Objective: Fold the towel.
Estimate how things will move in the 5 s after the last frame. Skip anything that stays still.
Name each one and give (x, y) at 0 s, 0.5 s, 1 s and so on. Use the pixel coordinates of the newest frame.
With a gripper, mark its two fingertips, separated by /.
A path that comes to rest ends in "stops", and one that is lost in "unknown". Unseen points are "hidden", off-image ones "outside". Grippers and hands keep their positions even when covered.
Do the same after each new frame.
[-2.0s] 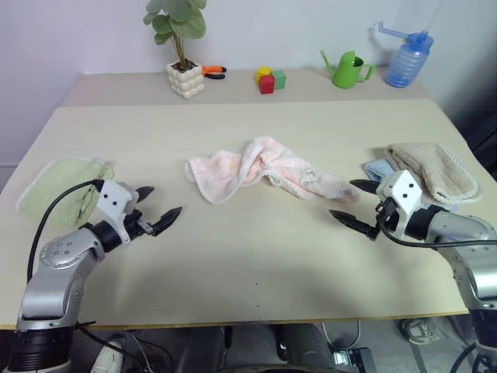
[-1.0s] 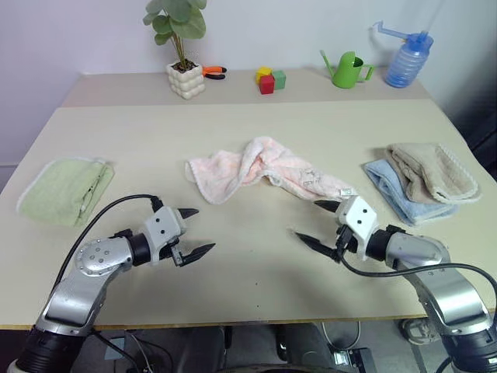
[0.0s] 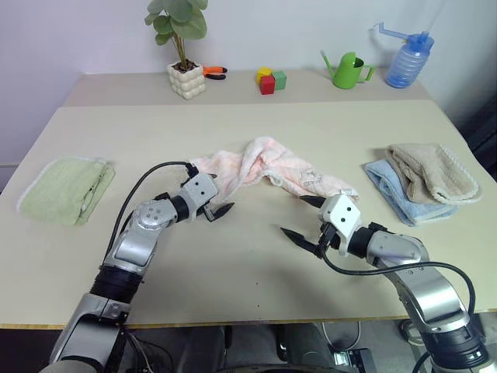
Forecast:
pink towel: (264, 170) (264, 167) (252, 168) (245, 168) (242, 168) (256, 123) (254, 131) (250, 204) stops
left gripper: (217, 176)/(235, 203) (210, 179)/(213, 180) (175, 159)/(178, 161) (161, 153)/(164, 155) (165, 159)/(167, 161) (145, 93)/(147, 96) (134, 122)/(137, 125) (145, 204)/(149, 207) (160, 190)/(163, 192) (150, 168)/(169, 182) (182, 166)/(204, 192)
right gripper: (298, 197)/(280, 227) (302, 194)/(282, 223) (311, 179)/(290, 207) (318, 172)/(300, 194) (316, 172)/(310, 180) (373, 77)/(371, 81) (385, 106)/(383, 110) (363, 192)/(360, 197) (348, 183)/(346, 187) (362, 165)/(348, 180) (368, 183)/(349, 197)

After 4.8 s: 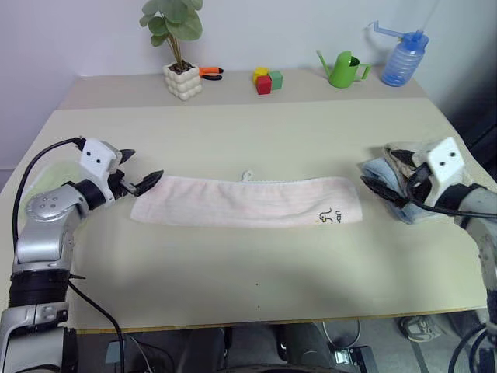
pink towel: (248, 202) (248, 202) (264, 201) (280, 201) (265, 201) (258, 202) (258, 203) (257, 204) (255, 204) (256, 204) (261, 204)
left gripper: (136, 151)/(164, 170) (250, 188)/(265, 225) (247, 191)/(262, 227) (244, 194)/(260, 228) (244, 192)/(260, 226) (245, 191)/(262, 224) (240, 189)/(258, 222) (233, 192)/(251, 224) (216, 204)/(237, 230) (188, 225)/(212, 234) (191, 207)/(198, 202)
right gripper: (389, 152)/(360, 176) (335, 231)/(332, 227) (358, 211)/(355, 207) (380, 191)/(378, 187) (320, 197)/(317, 197) (284, 209)/(280, 214) (313, 174)/(305, 182) (306, 186)/(300, 191) (293, 193)/(285, 208) (281, 185)/(270, 221) (267, 194)/(258, 232)

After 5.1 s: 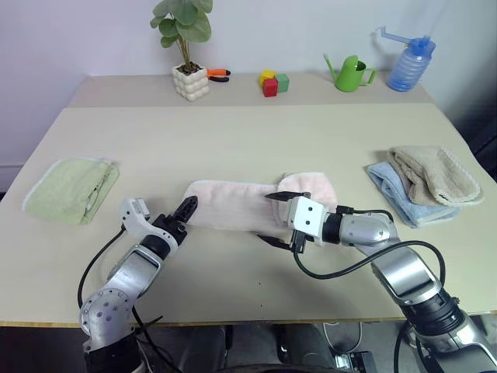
pink towel: (262, 204) (239, 196) (217, 189) (228, 193) (231, 195) (232, 196) (231, 196) (231, 197) (233, 197) (237, 196) (218, 191)
left gripper: (192, 203)/(196, 196) (189, 173)/(192, 169) (186, 143)/(189, 141) (213, 156)/(217, 155) (200, 157)/(206, 157) (205, 166)/(211, 168) (211, 186)/(217, 188) (194, 184)/(201, 185) (170, 184)/(194, 183) (195, 201)/(212, 195) (195, 201)/(198, 199)
right gripper: (264, 196)/(256, 235) (272, 188)/(261, 225) (280, 180)/(266, 214) (289, 177)/(278, 202) (295, 176)/(289, 188) (283, 166)/(282, 171) (251, 196)/(249, 200) (258, 193)/(257, 196) (269, 180)/(255, 210) (264, 180)/(249, 215) (262, 177)/(246, 212)

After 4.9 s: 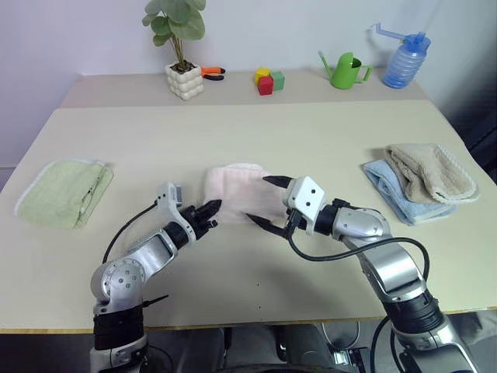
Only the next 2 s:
pink towel: (245, 194) (109, 178) (52, 174) (49, 179) (47, 182)
left gripper: (218, 202)/(222, 200) (102, 197)/(102, 195) (80, 189)/(89, 191) (121, 179)/(148, 188) (148, 174)/(186, 186)
right gripper: (262, 178)/(245, 213) (263, 175)/(247, 211) (275, 170)/(258, 203) (294, 164)/(275, 193) (308, 162)/(287, 187)

